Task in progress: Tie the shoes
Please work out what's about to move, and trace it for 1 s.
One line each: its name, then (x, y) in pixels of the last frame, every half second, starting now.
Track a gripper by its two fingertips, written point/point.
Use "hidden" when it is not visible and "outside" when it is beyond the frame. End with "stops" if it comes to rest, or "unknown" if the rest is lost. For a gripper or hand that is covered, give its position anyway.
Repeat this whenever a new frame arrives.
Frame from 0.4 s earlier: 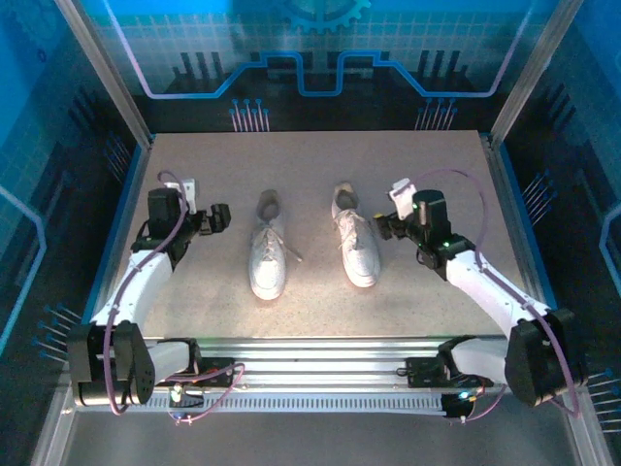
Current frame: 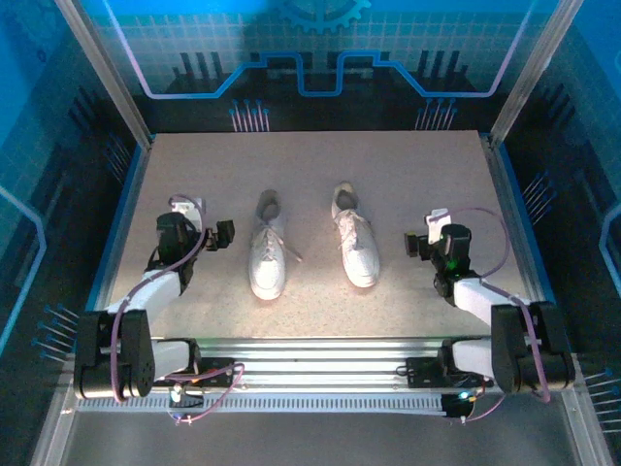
robot's left gripper: (195, 221)/(227, 222) (208, 219)/(238, 221) (206, 214)/(237, 215)
robot's right gripper: (413, 232)/(447, 227) (400, 222)/(432, 215) (398, 218)/(430, 212)

